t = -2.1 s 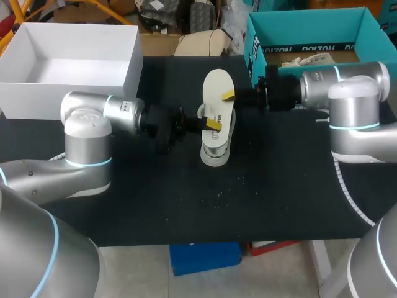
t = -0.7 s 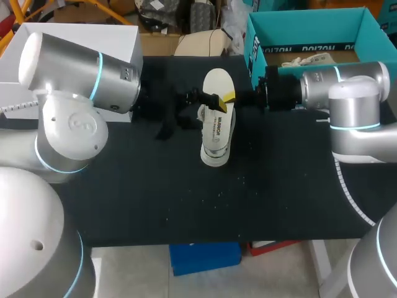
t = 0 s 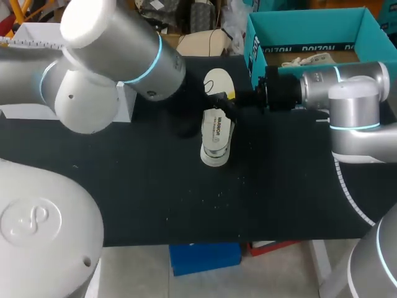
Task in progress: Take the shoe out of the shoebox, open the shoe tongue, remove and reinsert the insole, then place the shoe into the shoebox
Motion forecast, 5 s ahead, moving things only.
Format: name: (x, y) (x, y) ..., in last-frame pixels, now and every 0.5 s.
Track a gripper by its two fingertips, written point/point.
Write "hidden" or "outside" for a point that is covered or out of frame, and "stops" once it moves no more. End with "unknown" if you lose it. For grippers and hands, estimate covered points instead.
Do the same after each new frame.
robot's left gripper: (235, 120)/(203, 126) (236, 122)/(200, 123) (237, 118)/(201, 115) (232, 94)/(197, 92) (230, 69)/(197, 69) (236, 54)/(203, 55) (237, 59)/(205, 61) (233, 87)/(198, 88) (227, 103)/(193, 112) (209, 105)/(181, 123) (202, 104)/(182, 125)

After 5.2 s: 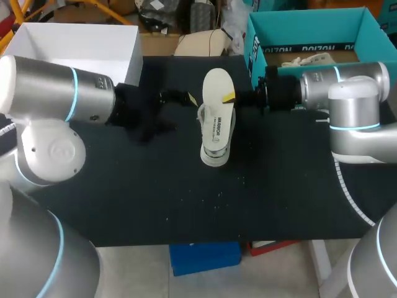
white insole: (218, 109) (218, 109) (218, 109) (218, 109) (218, 109) (217, 110) (214, 116) (203, 128) (197, 135) (198, 146) (195, 157)
robot's left gripper: (196, 105)/(178, 126) (190, 109)/(180, 129) (193, 112)/(187, 131) (203, 115)/(200, 128) (214, 112)/(212, 119) (219, 111)/(218, 114) (215, 118)/(215, 119) (203, 134)/(202, 135) (199, 136)/(198, 137) (199, 148)/(198, 149) (194, 157)/(193, 158)
robot's right gripper: (221, 101)/(222, 101) (221, 101)/(222, 101) (221, 101)/(222, 101) (221, 101)/(222, 101) (221, 101)/(222, 101) (221, 101)/(222, 101) (231, 95)/(232, 104) (255, 98)/(263, 111) (258, 98)/(268, 111) (264, 112)/(281, 118) (276, 130)/(297, 129)

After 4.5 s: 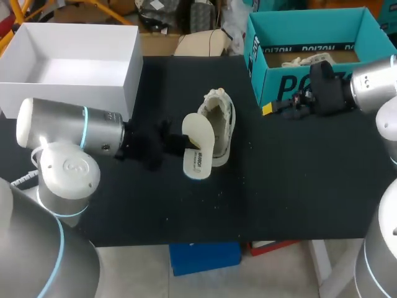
white insole: (198, 146) (195, 157) (197, 160) (204, 152) (212, 144) (215, 138) (215, 136) (215, 136) stops
robot's left gripper: (199, 148)/(198, 149) (194, 157)/(193, 158) (197, 165)/(196, 166) (206, 151)/(205, 153) (213, 144)/(212, 145) (217, 138)/(216, 139) (224, 135)/(216, 141) (220, 139)/(210, 147) (209, 144)/(208, 145) (210, 143)/(208, 144) (211, 137)/(210, 138)
robot's right gripper: (264, 112)/(281, 118) (276, 130)/(297, 129) (281, 135)/(301, 133) stops

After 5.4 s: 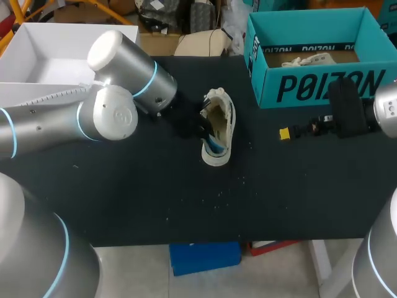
robot's left gripper: (214, 136)/(213, 137) (220, 139)/(213, 143) (223, 124)/(206, 136) (214, 139)/(214, 139) (216, 142)/(216, 142) (220, 143)/(220, 143) (209, 142)/(209, 142) (214, 151)/(214, 151) (221, 134)/(221, 134) (203, 85)/(203, 85) (217, 92)/(217, 92)

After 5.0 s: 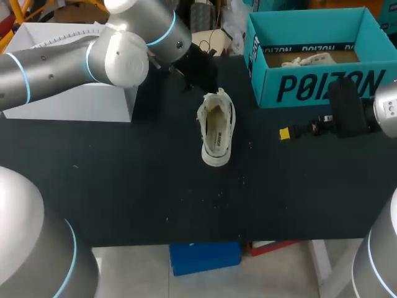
robot's left gripper: (217, 92)/(217, 92) (214, 108)/(214, 108) (213, 119)/(213, 119) (211, 104)/(204, 109) (211, 95)/(186, 113) (205, 93)/(184, 117) (205, 93)/(184, 116) (189, 83)/(171, 106) (172, 79)/(161, 100) (159, 93)/(153, 117) (157, 94)/(153, 119)
robot's right gripper: (281, 135)/(302, 133) (281, 135)/(302, 133) (281, 135)/(302, 133) (281, 135)/(302, 133) (281, 135)/(302, 133) (281, 135)/(302, 133) (281, 135)/(302, 133) (281, 135)/(302, 133) (281, 135)/(302, 133) (281, 135)/(302, 133) (261, 135)/(284, 132)

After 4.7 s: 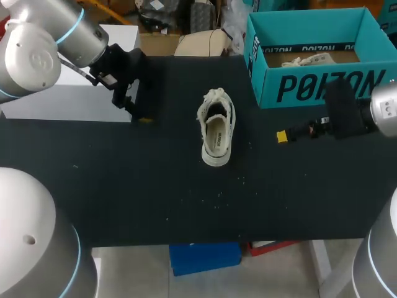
white insole: (216, 130) (216, 130) (216, 130) (216, 130) (216, 130) (216, 130) (217, 128) (218, 125) (218, 122) (248, 77) hidden
black and white canvas shoe: (216, 127) (216, 127) (216, 127) (216, 127) (216, 127) (216, 127) (217, 125) (217, 122) (218, 118) (247, 73) (257, 55)
robot's right gripper: (279, 137)/(299, 134) (247, 131)/(272, 129) (234, 112)/(261, 112) (229, 109)/(242, 109) (224, 115)/(236, 115) (227, 118)/(238, 118) (223, 124)/(233, 123) (227, 127)/(230, 126) (230, 115)/(230, 115) (257, 65)/(257, 65) (264, 49)/(264, 49)

